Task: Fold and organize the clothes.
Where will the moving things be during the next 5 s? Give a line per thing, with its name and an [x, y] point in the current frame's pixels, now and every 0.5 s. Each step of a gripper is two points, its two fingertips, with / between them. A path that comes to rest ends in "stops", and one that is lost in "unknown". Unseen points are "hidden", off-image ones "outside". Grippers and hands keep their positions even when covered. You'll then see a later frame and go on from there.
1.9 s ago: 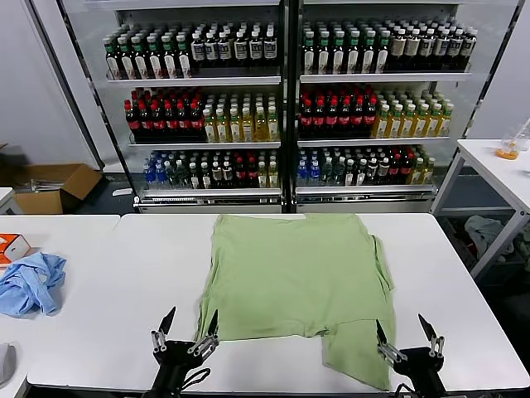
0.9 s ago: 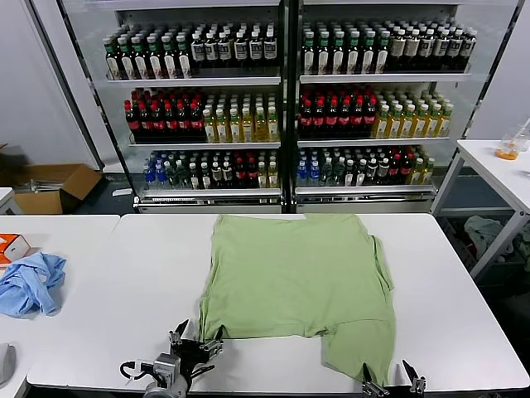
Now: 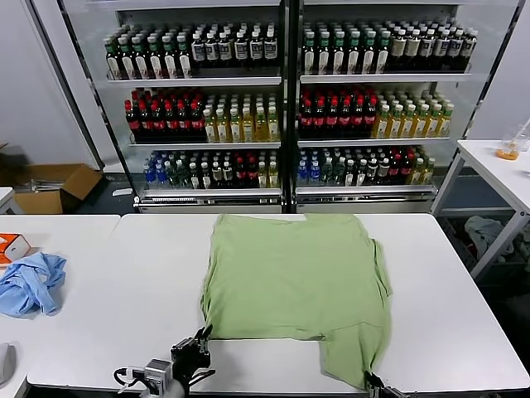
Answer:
light green polo shirt: [300, 285] [293, 279] [292, 265] [290, 262] [289, 261] [289, 261] [289, 261] [291, 264] [293, 273] [295, 295] [294, 307]
robot's left gripper: [209, 323]/[212, 323] [195, 305]/[198, 306] [197, 292]/[199, 292] [205, 274]/[207, 274] [209, 266]/[215, 267] [197, 270]/[220, 273] [199, 278]/[222, 281] [213, 284]/[218, 285] [211, 296]/[213, 296] [202, 321]/[205, 322] [187, 339]/[202, 341]
robot's right gripper: [368, 381]/[365, 381] [380, 326]/[378, 326] [385, 287]/[383, 288] [375, 261]/[373, 262] [367, 256]/[365, 257] [377, 265]/[358, 270] [390, 291]/[362, 295] [375, 301]/[366, 302] [375, 311]/[372, 311] [383, 335]/[380, 336] [396, 324]/[380, 329]

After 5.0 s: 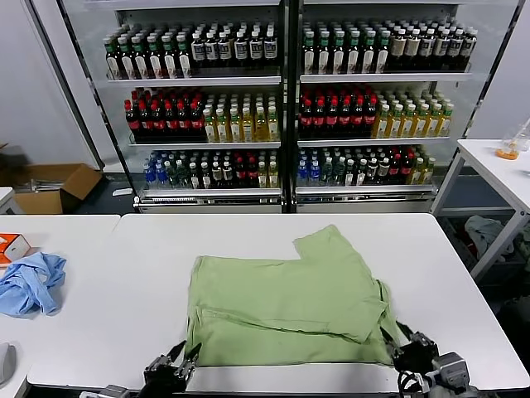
light green polo shirt: [294, 307] [294, 307] [294, 307] [294, 307] [294, 306] [292, 305] [292, 305] [293, 303] [295, 306] [295, 318] [294, 323]
robot's left gripper: [187, 339]/[202, 341] [167, 295]/[198, 298] [184, 260]/[213, 263] [190, 251]/[217, 254] [193, 254]/[219, 258] [203, 258]/[214, 259] [208, 254]/[211, 254] [206, 249]/[208, 249] [200, 257]/[202, 257] [199, 284]/[201, 284] [199, 299]/[201, 300]
robot's right gripper: [396, 324]/[380, 329] [396, 268]/[363, 275] [374, 236]/[345, 240] [355, 225]/[328, 228] [349, 234]/[323, 236] [338, 242]/[326, 242] [328, 241]/[326, 241] [336, 224]/[334, 224] [359, 229]/[357, 229] [373, 260]/[371, 260] [374, 280]/[372, 280]

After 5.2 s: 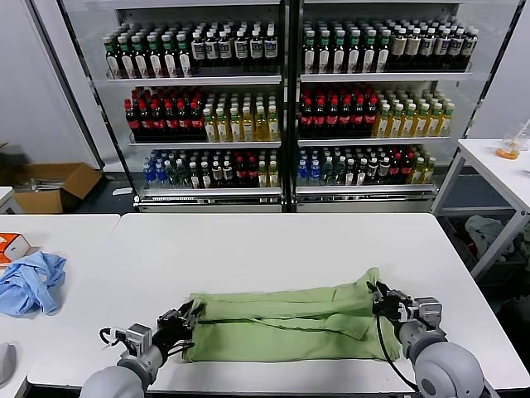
light green polo shirt: [293, 324] [293, 324] [293, 324] [284, 324] [236, 322] [185, 313] [211, 313] [232, 313] [234, 317] stops
robot's left gripper: [196, 300]/[204, 302] [183, 302]/[212, 308] [190, 311]/[212, 315] [202, 316]/[205, 316] [150, 307]/[152, 306] [101, 279]/[103, 278] [182, 265]/[183, 264] [246, 277]/[248, 277] [267, 288]/[282, 288] [197, 287]/[224, 284] [181, 303]/[209, 299]
robot's right gripper: [375, 284]/[367, 284] [384, 288]/[356, 291] [387, 289]/[353, 294] [392, 282]/[358, 287] [390, 275]/[356, 280] [388, 267]/[354, 272] stops

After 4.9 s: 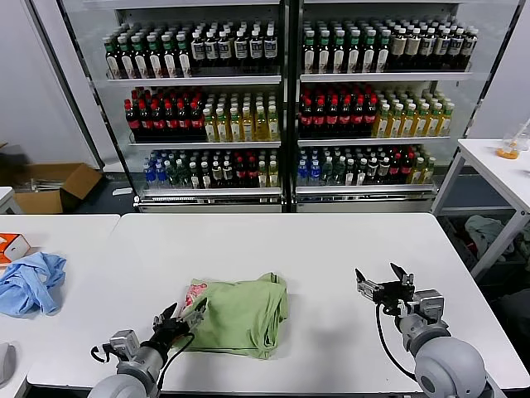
light green polo shirt: [234, 317] [234, 317] [219, 316] [210, 311] [212, 301] [213, 290] [220, 286] [230, 287] [241, 287] [241, 287] [248, 284]
robot's left gripper: [179, 301]/[207, 296] [190, 306]/[204, 303] [195, 307]/[197, 306] [142, 285]/[143, 283] [93, 249]/[95, 248] [214, 278]/[216, 279] [270, 265]/[278, 268] [255, 245]/[282, 253] [177, 249]/[210, 249] [144, 261]/[179, 257] [139, 263]/[173, 260]
robot's right gripper: [390, 266]/[356, 271] [393, 266]/[358, 270] [393, 266]/[359, 270] [392, 263]/[357, 268] [387, 266]/[352, 270] [389, 268]/[354, 272] [390, 267]/[355, 271] [375, 268]/[341, 272] [319, 273]/[288, 275] [287, 273]/[265, 273] [281, 270]/[275, 269]

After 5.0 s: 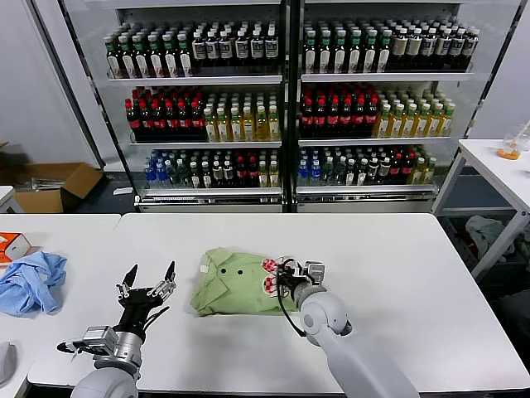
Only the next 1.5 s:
light green polo shirt: [248, 284] [264, 277] [274, 274] [274, 274]
robot's right gripper: [281, 270]/[275, 269] [301, 257]/[298, 257] [331, 238]/[314, 241] [373, 248]/[340, 252]

